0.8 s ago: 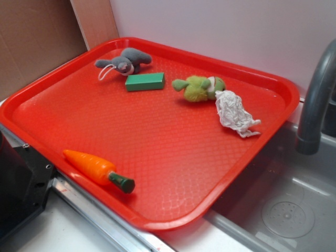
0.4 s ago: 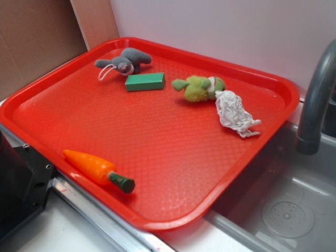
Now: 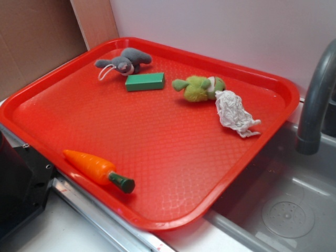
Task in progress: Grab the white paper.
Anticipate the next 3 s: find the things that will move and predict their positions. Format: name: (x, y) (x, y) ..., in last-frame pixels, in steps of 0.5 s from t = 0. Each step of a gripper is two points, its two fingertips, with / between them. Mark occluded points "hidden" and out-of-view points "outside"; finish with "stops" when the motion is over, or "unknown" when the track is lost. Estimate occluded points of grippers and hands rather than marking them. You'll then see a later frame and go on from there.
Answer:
crumpled white paper: (235, 113) (235, 113) (235, 113) (235, 113) (235, 113) (235, 114) (216, 104)
robot's right gripper: outside (76, 21)/(126, 2) (150, 55)/(196, 32) (193, 81)/(235, 62) (210, 110)/(252, 98) (219, 114)/(249, 107) (211, 100)/(227, 99)

